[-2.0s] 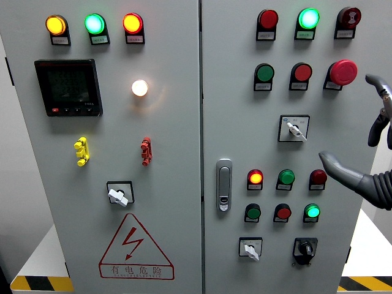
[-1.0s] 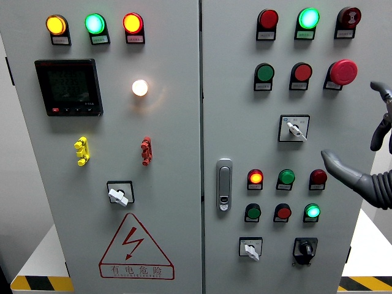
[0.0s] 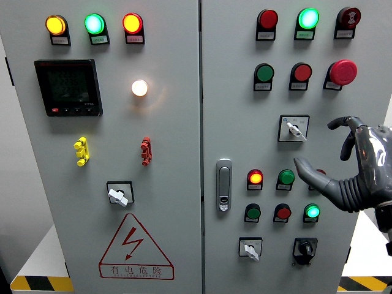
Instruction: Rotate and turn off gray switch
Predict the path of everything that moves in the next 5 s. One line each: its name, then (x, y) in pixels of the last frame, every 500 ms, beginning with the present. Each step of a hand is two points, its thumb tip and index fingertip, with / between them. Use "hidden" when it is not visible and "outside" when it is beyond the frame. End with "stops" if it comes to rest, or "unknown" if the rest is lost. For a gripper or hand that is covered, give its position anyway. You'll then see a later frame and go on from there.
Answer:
gray robot hand: (296, 159)/(330, 126) (287, 157)/(318, 134) (281, 152)/(312, 132) (280, 150)/(310, 132) (279, 150)/(309, 135) (277, 149)/(307, 135) (279, 146)/(306, 136) (286, 141)/(307, 136) (289, 137)/(308, 136) stops

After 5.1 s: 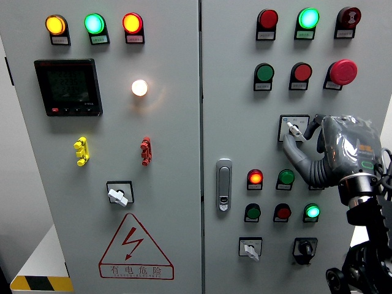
gray robot hand: (287, 135)/(306, 137) (287, 135)/(306, 138) (285, 133)/(305, 137) (285, 133)/(303, 136) (288, 130)/(304, 137) (290, 129)/(303, 137) (290, 128)/(303, 138) (291, 128)/(303, 138) (291, 127)/(303, 138) stops

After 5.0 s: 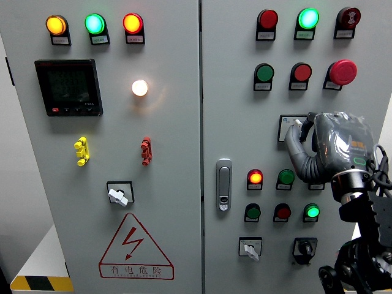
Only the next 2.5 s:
gray robot hand: (294, 127)/(302, 140) (298, 125)/(303, 135) (307, 125)/(309, 132) (315, 138)/(317, 131) (320, 154)/(330, 125) (323, 162)/(341, 119)

